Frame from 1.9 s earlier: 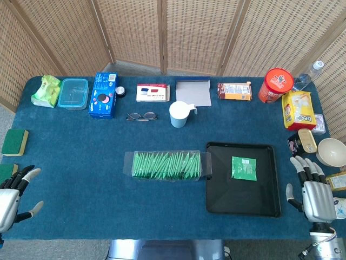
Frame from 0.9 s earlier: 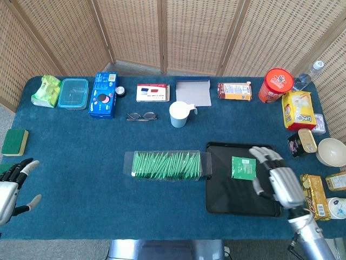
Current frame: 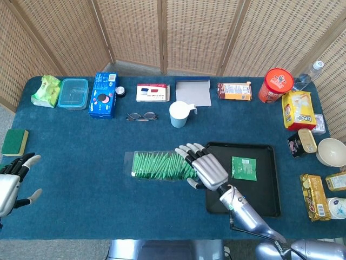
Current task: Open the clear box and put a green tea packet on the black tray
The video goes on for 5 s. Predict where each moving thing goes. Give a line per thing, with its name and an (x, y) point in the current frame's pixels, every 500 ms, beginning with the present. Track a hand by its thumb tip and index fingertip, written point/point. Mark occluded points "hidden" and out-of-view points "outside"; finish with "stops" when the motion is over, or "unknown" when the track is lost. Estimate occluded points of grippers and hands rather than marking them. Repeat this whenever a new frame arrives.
clear plastic box with hinged lid: (167, 165) (167, 165) (167, 165) (167, 165) (168, 161) (170, 158) (171, 155) stops
left robot hand: (41, 190)/(40, 157) (39, 191)/(38, 158) (38, 192)/(36, 158) stops
right robot hand: (189, 179)/(176, 149) (180, 176)/(167, 147) (178, 168)/(166, 142) (180, 156)/(172, 140) (184, 143)/(180, 142) (188, 138)/(184, 136) (190, 137)/(184, 123) (190, 143)/(181, 119) (190, 161)/(177, 137) (190, 170)/(175, 151) (189, 172)/(174, 155)

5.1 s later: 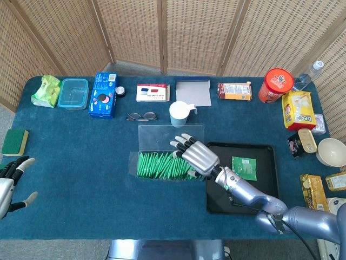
green tea packet: (176, 166) (176, 166) (176, 166) (176, 166) (175, 167) (175, 167) (175, 167) (175, 167) (176, 165) (179, 162) (195, 153)
right robot hand: (189, 172)/(174, 156) (183, 176)/(167, 159) (179, 175)/(160, 157) (177, 174)/(159, 157) (174, 169)/(160, 156) (173, 166)/(163, 158) (172, 164)/(167, 161) (171, 163)/(169, 161) (173, 160)/(171, 158) (178, 156)/(176, 153) (199, 146)/(197, 143)

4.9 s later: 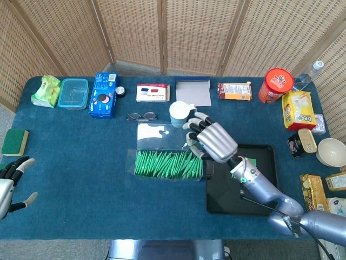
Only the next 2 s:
green tea packet: (189, 155) (219, 145) (248, 149) (254, 175) (261, 178)
left robot hand: (37, 193)/(34, 160) (38, 192)/(35, 159) (38, 192)/(36, 159) (37, 193)/(35, 160) (32, 200)/(29, 166)
right robot hand: (192, 147)/(190, 144) (225, 143)/(223, 140) (255, 148)/(255, 145) (262, 155)/(256, 144) (259, 160)/(254, 137)

